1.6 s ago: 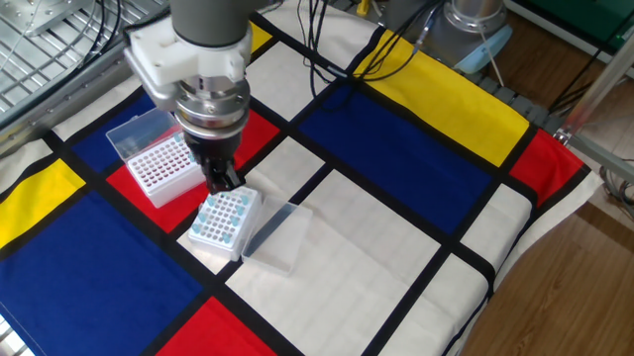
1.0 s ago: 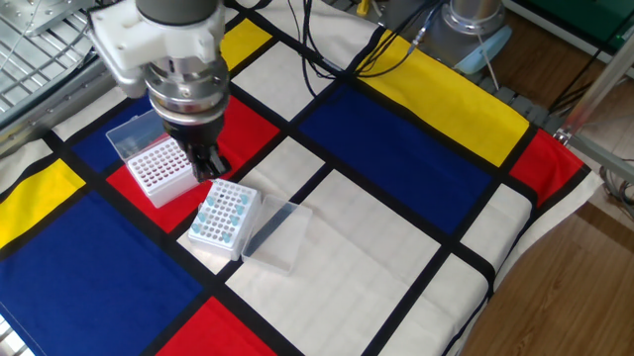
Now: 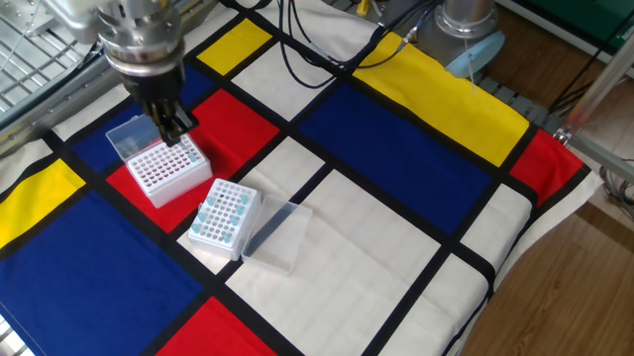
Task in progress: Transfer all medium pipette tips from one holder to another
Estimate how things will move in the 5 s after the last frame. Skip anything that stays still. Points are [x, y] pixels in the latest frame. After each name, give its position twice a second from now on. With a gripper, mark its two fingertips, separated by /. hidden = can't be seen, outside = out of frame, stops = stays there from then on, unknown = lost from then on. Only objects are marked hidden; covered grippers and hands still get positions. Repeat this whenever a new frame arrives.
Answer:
light blue pipette tip: [174, 150] [166, 147] [160, 148] [161, 151] [163, 152] [163, 152] [165, 149] [166, 148] [169, 149] [175, 149] [180, 149]
gripper: [175, 143]/[171, 139] [166, 135]/[162, 132] [161, 139]/[157, 136] [160, 146]/[156, 144] [161, 147]/[157, 144] [162, 145]/[158, 142] [163, 142]/[159, 139] [164, 140]/[160, 138] [165, 141]/[161, 139] [173, 142]/[169, 139] [176, 141]/[171, 138]

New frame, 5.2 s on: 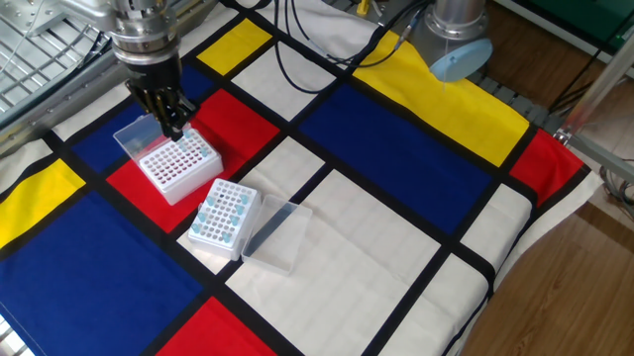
gripper: [179, 139]/[171, 135] [182, 138]/[172, 133] [185, 142]/[175, 136] [192, 157]/[182, 151] [199, 177]/[189, 170] [203, 191]/[192, 184] [208, 203]/[197, 196] [208, 208]/[197, 201] [210, 209]/[199, 201] stops

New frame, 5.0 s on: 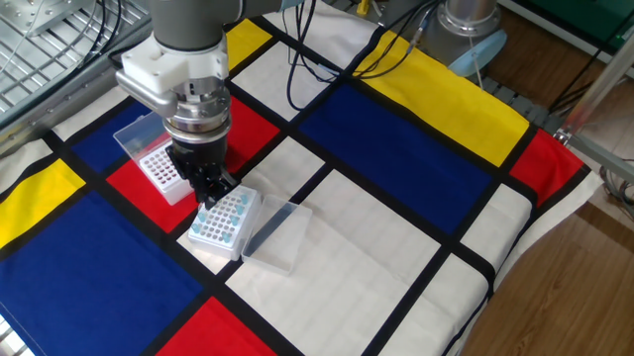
light blue pipette tip: [212, 204] [212, 204] [213, 205] [211, 203] [208, 199] [205, 192] [200, 184] [192, 172] [180, 160] [165, 147] [160, 141]
gripper: [213, 206]/[202, 199] [217, 205]/[206, 197] [215, 200]/[209, 195] [212, 197]/[208, 194] [209, 192]/[205, 189] [204, 185]/[201, 181] [201, 175]/[197, 171] [195, 165]/[191, 161] [178, 149]/[174, 146] [164, 137]/[159, 134] [158, 132]/[154, 130]

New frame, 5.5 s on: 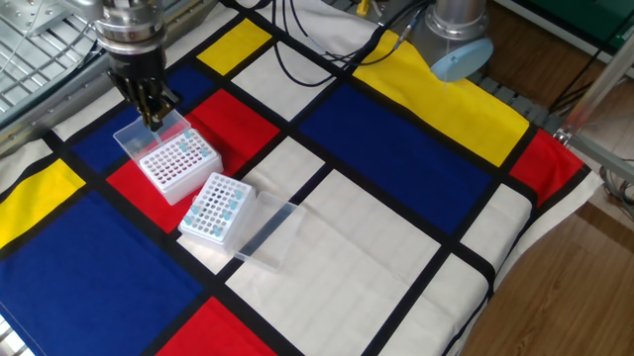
gripper: [158, 129]/[153, 126] [162, 129]/[158, 126] [166, 128]/[162, 125] [168, 126]/[164, 124] [168, 126]/[164, 123] [168, 125]/[164, 122] [168, 124]/[164, 122] [169, 125]/[165, 122] [171, 126]/[167, 123] [171, 128]/[167, 125] [171, 132]/[167, 129]

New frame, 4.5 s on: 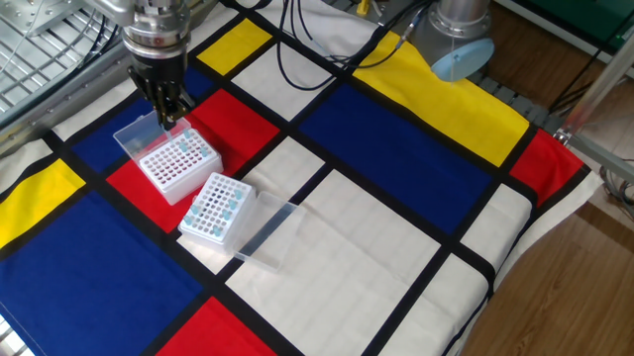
light blue pipette tip: [169, 135] [170, 139] [174, 140] [178, 141] stops
gripper: [171, 128]/[167, 125] [171, 132]/[167, 129] [175, 132]/[170, 129] [180, 130]/[171, 125] [181, 129]/[172, 124] [184, 135]/[175, 130] [197, 153]/[189, 147] [214, 172]/[207, 166] [229, 189]/[220, 182] [235, 201]/[225, 192] [239, 202]/[228, 194]

